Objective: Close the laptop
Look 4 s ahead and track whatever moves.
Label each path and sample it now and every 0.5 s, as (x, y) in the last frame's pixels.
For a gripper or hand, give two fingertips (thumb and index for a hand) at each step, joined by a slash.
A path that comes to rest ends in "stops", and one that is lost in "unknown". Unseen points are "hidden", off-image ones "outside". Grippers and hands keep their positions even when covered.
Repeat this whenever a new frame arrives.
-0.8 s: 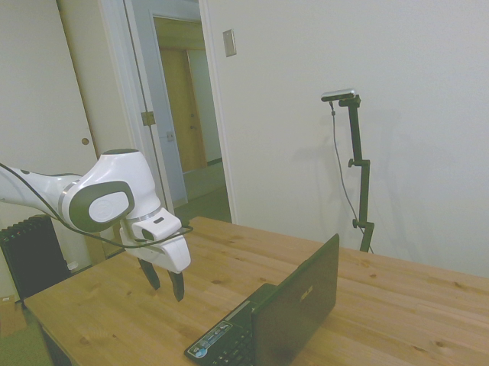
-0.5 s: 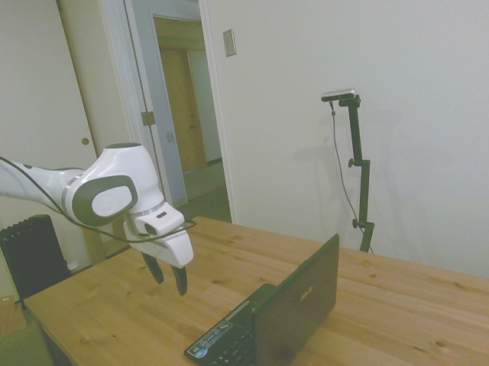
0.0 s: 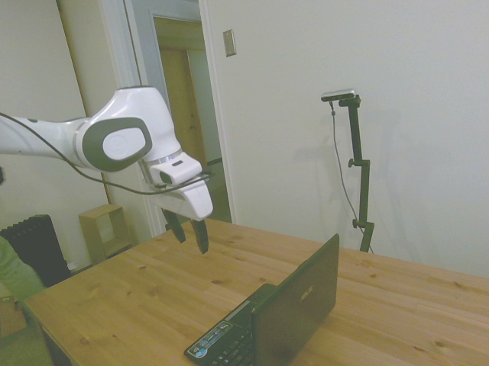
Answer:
human hand: outside (99, 207)/(105, 207) (51, 214)/(57, 216) outside outside outside outside outside outside
gripper: (203, 250)/(182, 240) (244, 218)/(222, 207) (328, 252)/(293, 232) (396, 341)/(346, 300) (392, 346)/(345, 310) (379, 332)/(348, 310) (355, 312)/(341, 302) (318, 292)/(318, 292) (277, 268)/(277, 268)

